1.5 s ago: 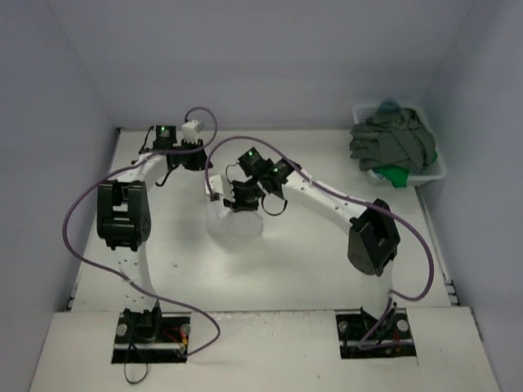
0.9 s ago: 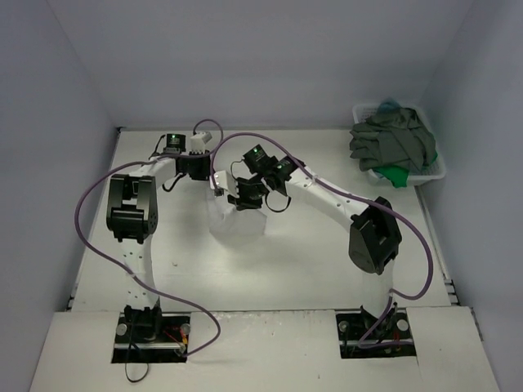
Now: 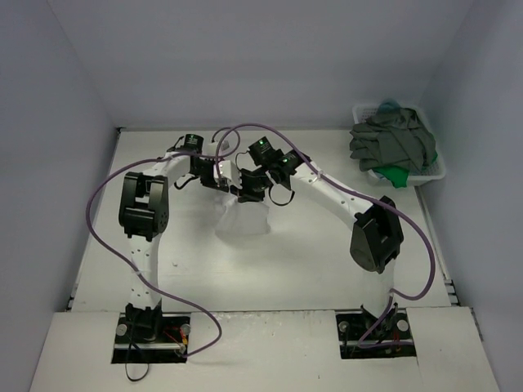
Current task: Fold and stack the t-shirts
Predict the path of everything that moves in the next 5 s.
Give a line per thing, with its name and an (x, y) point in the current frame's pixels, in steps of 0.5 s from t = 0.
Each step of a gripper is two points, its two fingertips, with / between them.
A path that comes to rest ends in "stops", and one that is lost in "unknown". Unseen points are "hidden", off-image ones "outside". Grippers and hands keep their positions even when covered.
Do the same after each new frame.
robot's left gripper: (230, 192)/(230, 192) (238, 201)/(238, 201) (238, 205)/(238, 205) (237, 206)/(237, 206) (238, 206)/(238, 206) (237, 207)/(237, 207) (213, 193)/(214, 193) (218, 190)/(218, 190) (220, 193)/(221, 194) (229, 197)/(229, 197) (234, 198)/(234, 198)
robot's right gripper: (240, 203)/(240, 203) (243, 196)/(243, 196) (246, 194)/(246, 194) (244, 191)/(244, 191) (244, 195)/(244, 195) (243, 197)/(243, 197) (237, 196)/(237, 194) (241, 201)/(245, 191) (245, 186)/(253, 173) (260, 191)/(261, 190) (264, 200)/(265, 199)

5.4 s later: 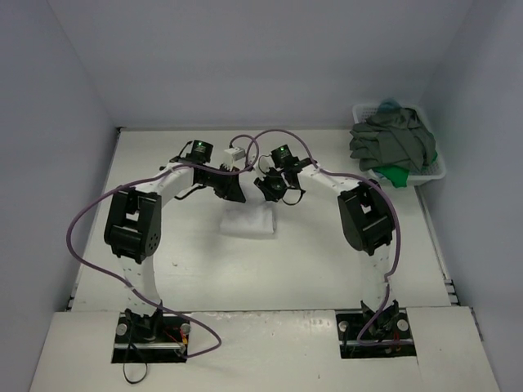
robot's left gripper: (247, 202)/(247, 202) (241, 199)/(241, 199) (246, 204)/(246, 204) (245, 203)/(245, 203) (244, 204)/(244, 204) (242, 203)/(242, 203) (238, 198)/(238, 198) (235, 192)/(235, 192) (235, 192)/(235, 192) (233, 198)/(233, 198) (225, 196)/(225, 196)
robot's right gripper: (267, 201)/(268, 199) (272, 197)/(274, 194) (275, 190)/(278, 187) (271, 205)/(271, 205) (267, 229)/(267, 229) (269, 234)/(269, 234) (271, 229)/(271, 228) (265, 200)/(265, 200) (271, 207)/(271, 207) (272, 206)/(272, 206) (265, 196)/(265, 196)

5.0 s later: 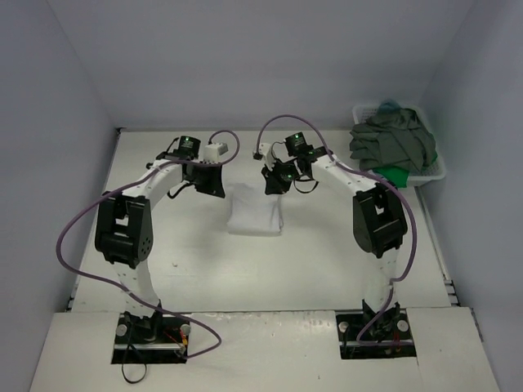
robot's left gripper: (225, 196)/(225, 196) (218, 208)/(225, 207) (224, 210)/(232, 206) (234, 209)/(242, 205) (232, 207)/(242, 205) (215, 200)/(227, 198) (223, 193)/(235, 190) (229, 200)/(241, 196) (224, 204)/(235, 199) (233, 204)/(244, 199) (248, 205)/(259, 201)
robot's right gripper: (265, 196)/(265, 196) (249, 210)/(250, 209) (251, 208)/(251, 208) (252, 208)/(252, 208) (252, 208)/(252, 208) (253, 208)/(253, 208) (254, 207)/(254, 207) stops

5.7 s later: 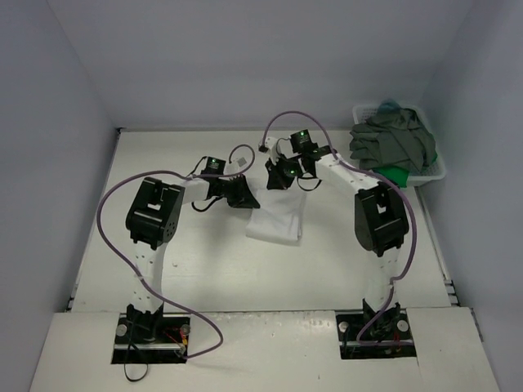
white t-shirt: (276, 216) (246, 208) (218, 197) (179, 187) (163, 179) (155, 172) (148, 166) (145, 165) stops
robot's left gripper: (260, 209)/(260, 209) (234, 204)/(234, 204) (199, 193)/(199, 193) (157, 179)/(157, 179) (141, 171)/(141, 171) (133, 161)/(133, 161) (130, 160)/(130, 160) (125, 158)/(125, 158) (118, 155)/(129, 156) (113, 147)/(130, 148) (100, 122)/(121, 123)
robot's right gripper: (267, 191)/(267, 191) (275, 178)/(275, 178) (276, 177)/(276, 177) (277, 177)/(277, 177) (276, 178)/(276, 178) (276, 179)/(276, 179) (276, 180)/(276, 180) (276, 180)/(276, 180) (276, 180)/(276, 180) (275, 180)/(275, 180) (283, 172)/(283, 172)

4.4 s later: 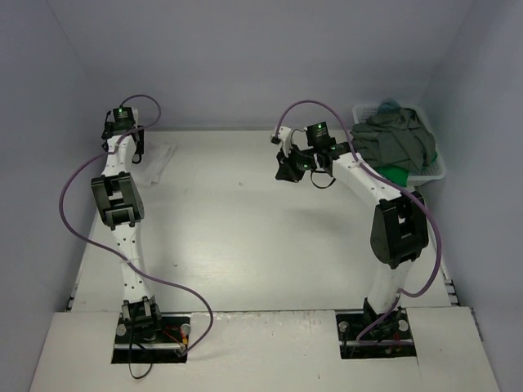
robot's left gripper: (115, 151)/(132, 152) (101, 128)/(121, 129) (123, 134)/(144, 136) (139, 184)/(159, 190) (139, 191)/(159, 195) (132, 196)/(153, 197) stops
robot's right gripper: (276, 180)/(276, 180) (278, 178)/(278, 178) (328, 146)/(332, 144) (389, 160)/(394, 160) (376, 160)/(381, 160) (369, 171)/(374, 171) (363, 170)/(368, 169) (373, 150)/(380, 149) (374, 158)/(381, 157) (376, 152)/(383, 151) (380, 153)/(380, 153)

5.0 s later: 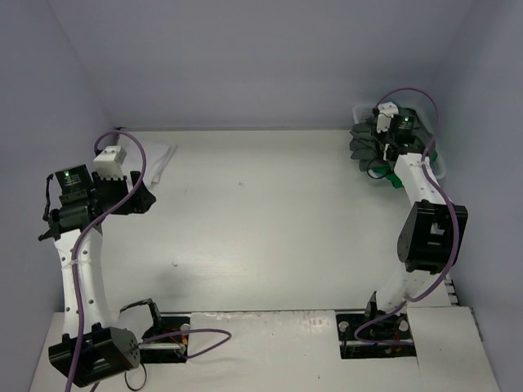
dark grey t-shirt: (393, 141) (395, 138) (384, 148) (352, 181) (321, 205) (304, 211) (302, 226) (296, 236) (288, 249) (285, 256) (285, 254)
robot's right gripper: (380, 153)/(380, 153) (387, 134)/(387, 134) (411, 70)/(411, 70) (396, 77)/(396, 77) (333, 147)/(333, 147) (309, 177)/(309, 177) (308, 176)/(308, 176) (303, 196)/(303, 196) (291, 205)/(291, 205) (292, 215)/(292, 215) (290, 202)/(290, 202)

